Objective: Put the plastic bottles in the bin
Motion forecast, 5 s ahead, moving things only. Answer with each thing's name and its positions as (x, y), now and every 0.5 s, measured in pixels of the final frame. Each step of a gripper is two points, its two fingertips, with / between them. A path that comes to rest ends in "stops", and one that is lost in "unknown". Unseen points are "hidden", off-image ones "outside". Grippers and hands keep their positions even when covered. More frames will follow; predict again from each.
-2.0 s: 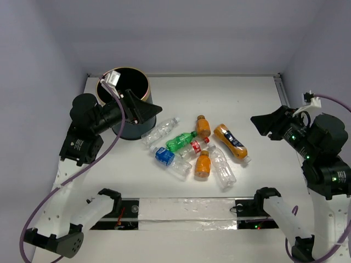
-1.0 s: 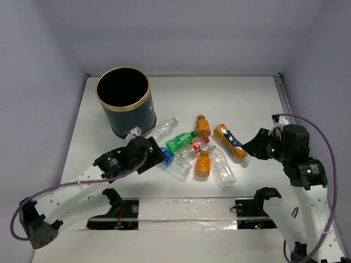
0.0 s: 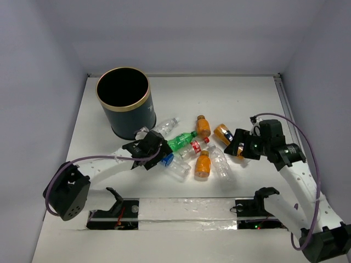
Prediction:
clear bottle with blue label: (172, 162) (168, 167) (163, 137) (138, 90) (117, 89) (128, 104) stops
large clear bottle: (222, 166) (222, 166) (222, 166) (222, 153) (218, 121) (160, 74) (130, 66) (124, 106) hidden hidden hidden
robot's left gripper: (156, 162)/(171, 152) (157, 162)/(168, 156) (154, 137)/(166, 131) (111, 68)/(126, 60) (95, 80)/(113, 71) (96, 81)/(111, 73) (106, 110)/(116, 105) (122, 117)/(135, 113) (155, 124)/(166, 126) (158, 121)/(175, 127) (160, 125)/(173, 130)
robot's right gripper: (224, 151)/(239, 154) (216, 151)/(232, 154) (210, 159)/(226, 161) (214, 155)/(226, 157) (211, 113)/(221, 115) (151, 64)/(161, 67) (125, 55)/(135, 62) (134, 59)/(145, 61) (212, 106)/(212, 106) (219, 134)/(232, 137) (223, 135)/(239, 140)

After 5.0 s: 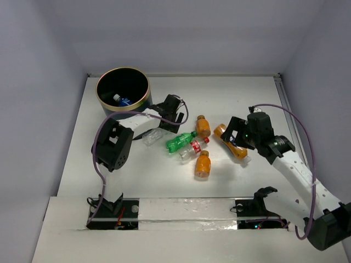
slim clear bottle: (160, 131) (160, 110) (133, 56) (112, 74) (112, 87) hidden (113, 92) (114, 95) (121, 112) stops
tall orange bottle with navy label: (232, 143) (232, 143) (232, 143) (233, 144) (230, 114) (192, 73) (139, 52) (127, 79) (137, 91) stops
robot's left gripper: (160, 125)/(173, 130) (162, 100)/(177, 104) (128, 50)/(146, 47) (102, 68)/(116, 61) (108, 68)/(125, 60) (140, 100)/(149, 99) (139, 142)/(147, 140) (142, 150)/(154, 147) (161, 142)/(177, 144) (173, 134)/(188, 140) (171, 141)/(184, 147)
robot's right gripper: (223, 135)/(239, 140) (224, 123)/(242, 125) (219, 135)/(236, 134) (221, 137)/(234, 136) (229, 111)/(242, 112) (190, 63)/(199, 65) (140, 40)/(147, 45) (128, 60)/(142, 66) (192, 82)/(192, 82) (203, 120)/(217, 121) (198, 127)/(213, 128)

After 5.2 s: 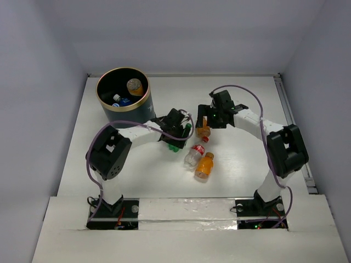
slim clear bottle: (121, 112) (121, 112) hidden (116, 108) stops
green bottle: (180, 138) (175, 115) (153, 87) (135, 96) (128, 99) (129, 99) (129, 99) hidden hidden (129, 99) (129, 99)
small orange bottle: (203, 127) (204, 125) (182, 108) (146, 86) (121, 95) (115, 98) stops
small orange bottle: (205, 166) (205, 166) (205, 166) (205, 166) (205, 166) (205, 166) (206, 167) (208, 167) (209, 166) (211, 164) (222, 160)
robot's left gripper: (173, 141)/(182, 146) (171, 114)/(183, 117) (120, 78)/(134, 74) (103, 80)/(123, 72) (122, 82)/(137, 79) (182, 137)/(196, 143) (188, 149)/(205, 156) (186, 144)/(198, 148) (165, 86)/(180, 87) (180, 140)/(196, 145) (190, 150)/(205, 158)
robot's right gripper: (197, 127)/(212, 127) (198, 130)/(209, 130) (196, 97)/(206, 98) (147, 66)/(157, 67) (143, 80)/(155, 83) (208, 140)/(212, 140) (210, 167)/(224, 171) (202, 164)/(215, 169) (199, 165)/(212, 169) (205, 164)/(215, 167) (217, 161)/(228, 164)

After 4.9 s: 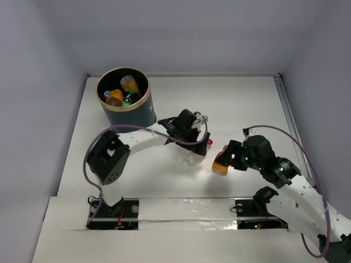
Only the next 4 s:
clear bottle with red label: (199, 153) (200, 133) (150, 68) (120, 81) (127, 89) (127, 89) (127, 90) (128, 88) (127, 87)
small orange bottle: (222, 161) (224, 154) (192, 111) (152, 75) (136, 82) (129, 90) (137, 86) stops
robot's left gripper: (190, 147)/(206, 155) (194, 136)/(204, 141) (129, 64)/(141, 62) (107, 84)/(127, 76) (95, 73)/(117, 63) (96, 75)/(118, 66) (100, 78)/(121, 69) (101, 81)/(122, 73) (101, 78)/(120, 69)
robot's right gripper: (216, 160)/(226, 163) (218, 153)/(228, 155) (188, 108)/(199, 109) (144, 72)/(154, 74) (129, 79)/(139, 83) (129, 81)/(144, 85) (141, 79)/(142, 79) (130, 97)/(132, 97) (141, 83)/(153, 82)

